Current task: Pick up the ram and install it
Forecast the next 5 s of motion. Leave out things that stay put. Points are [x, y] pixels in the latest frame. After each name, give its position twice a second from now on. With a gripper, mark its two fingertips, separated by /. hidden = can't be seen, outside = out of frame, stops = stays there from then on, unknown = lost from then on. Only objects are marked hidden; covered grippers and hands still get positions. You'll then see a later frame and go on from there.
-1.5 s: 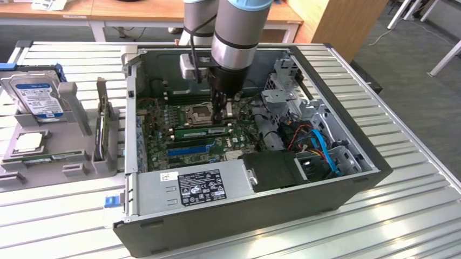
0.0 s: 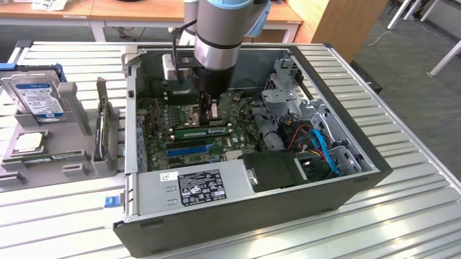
black robot gripper: [202, 124]/[207, 124] [200, 125]/[204, 125] [198, 125]/[202, 125] [196, 125]/[200, 125] [194, 126]/[198, 126] stops

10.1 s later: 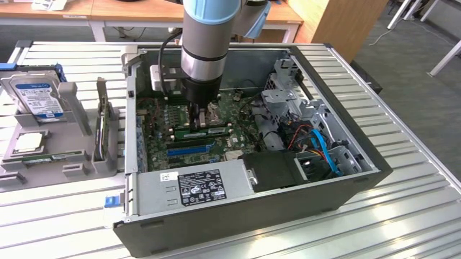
black robot gripper: [193, 131]/[197, 131] [193, 131]/[197, 131] [193, 131]/[197, 131] [193, 131]/[197, 131] [193, 132]/[197, 132] [193, 131]/[197, 131] [193, 130]/[197, 130] [193, 128]/[197, 128] [193, 124]/[197, 124] [193, 121]/[197, 121] [193, 117]/[198, 117]

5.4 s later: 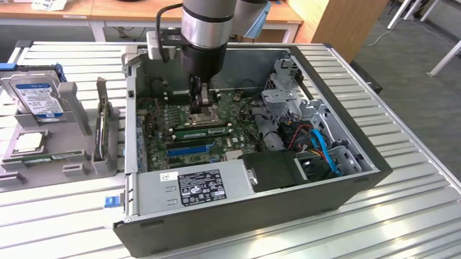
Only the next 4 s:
black robot gripper: [193, 114]/[198, 114] [193, 111]/[198, 111] [193, 107]/[199, 107] [192, 105]/[200, 105] [192, 102]/[202, 102] [192, 100]/[202, 100] [192, 100]/[203, 100] [195, 100]/[205, 100] [199, 99]/[210, 99]

